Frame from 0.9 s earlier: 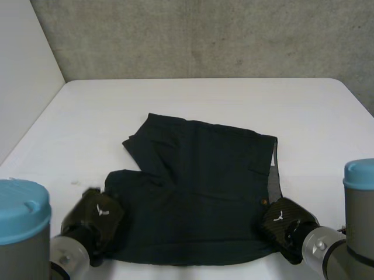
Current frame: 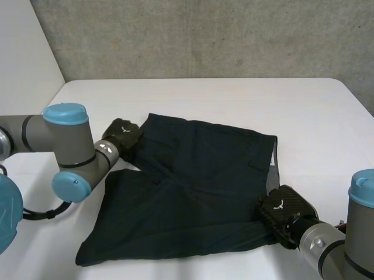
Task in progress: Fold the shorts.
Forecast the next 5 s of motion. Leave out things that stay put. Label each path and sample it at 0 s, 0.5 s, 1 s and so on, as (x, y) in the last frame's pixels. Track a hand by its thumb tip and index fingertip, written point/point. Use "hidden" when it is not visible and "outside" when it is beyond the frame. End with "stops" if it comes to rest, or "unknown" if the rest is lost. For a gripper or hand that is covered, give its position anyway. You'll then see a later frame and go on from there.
dark green shorts: (187, 194) (186, 194) (189, 190) (195, 192) (201, 198) (211, 180) (218, 169) (220, 169) (216, 173) (208, 179) (202, 184)
left black robot hand: (134, 160)/(141, 138) (116, 164)/(123, 128) (107, 209)/(117, 164) (109, 268)/(119, 230) (115, 233)/(124, 205) (141, 163)/(149, 132) (153, 138)/(158, 100) (144, 182)/(144, 128) (150, 196)/(152, 136) (167, 188)/(174, 132) (181, 183)/(192, 128)
right black robot hand: (273, 232)/(261, 206) (273, 229)/(260, 201) (277, 222)/(264, 194) (292, 229)/(279, 201) (304, 229)/(289, 197) (298, 177)/(286, 137) (295, 159)/(284, 119) (294, 192)/(285, 163) (278, 201)/(270, 171) (251, 193)/(243, 156) (230, 187)/(222, 143)

